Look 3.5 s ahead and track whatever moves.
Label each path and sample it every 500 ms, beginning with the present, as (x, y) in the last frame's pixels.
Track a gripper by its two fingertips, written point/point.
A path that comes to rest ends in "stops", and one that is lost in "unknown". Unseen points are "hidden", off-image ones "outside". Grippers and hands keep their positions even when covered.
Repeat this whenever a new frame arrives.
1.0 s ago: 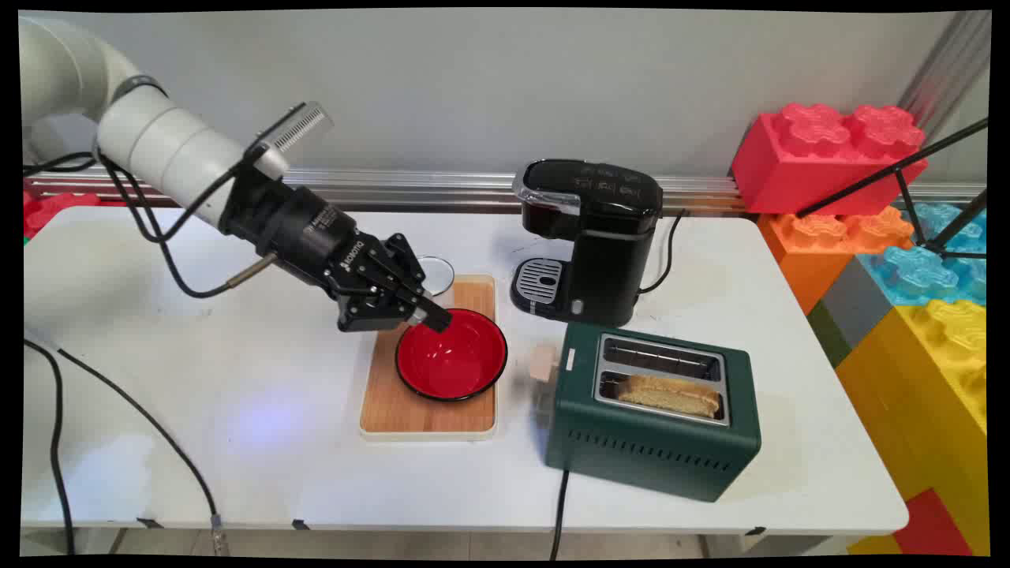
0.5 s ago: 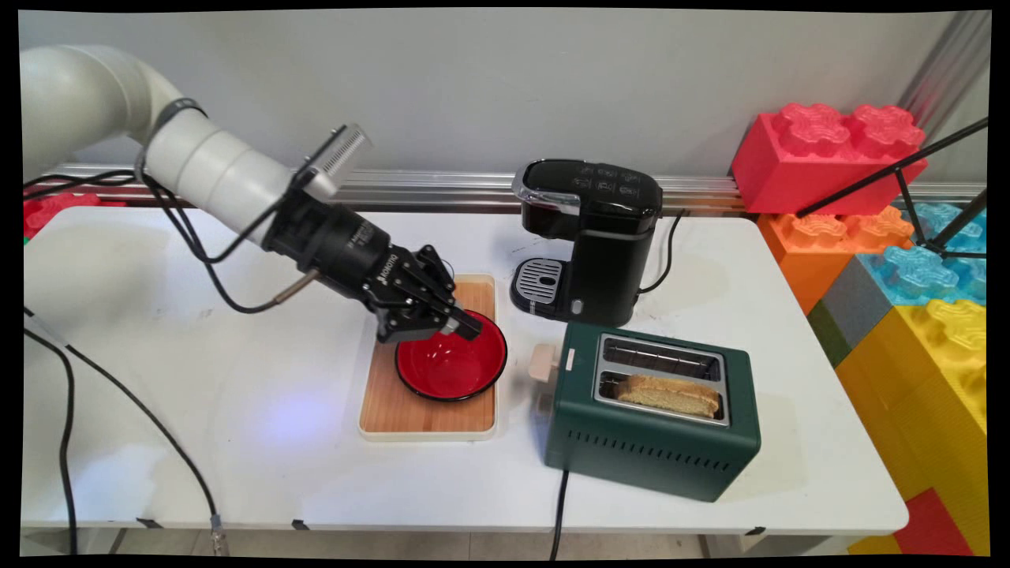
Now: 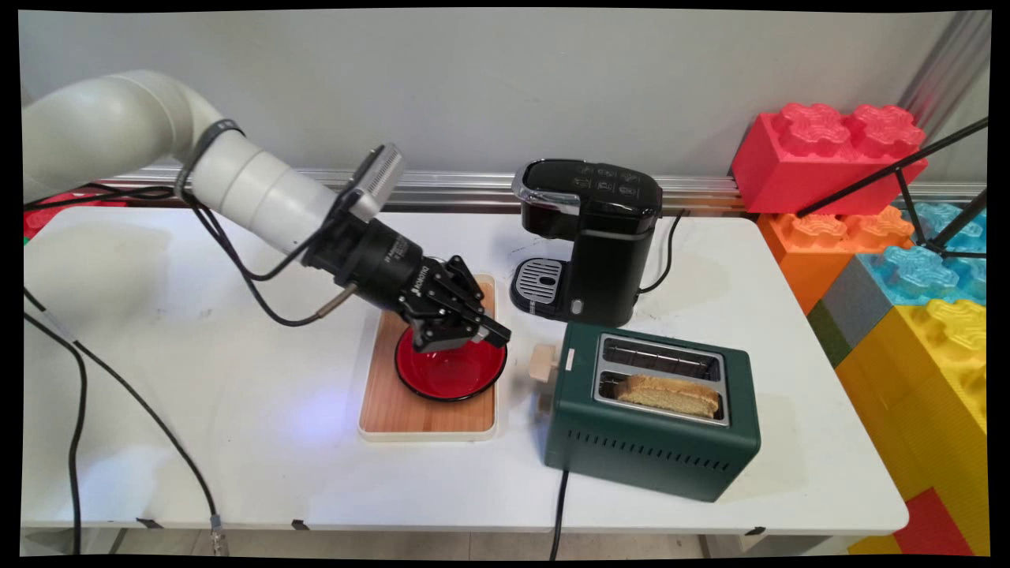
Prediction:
beige toaster lever: (543, 363) (543, 363) (543, 363) (542, 366) (541, 373) (539, 382) stops
black robot gripper: (502, 342)/(507, 334) (520, 351)/(524, 343) (533, 356)/(537, 348) (539, 362)/(544, 354) (539, 368)/(545, 360) (538, 376)/(542, 368) stops

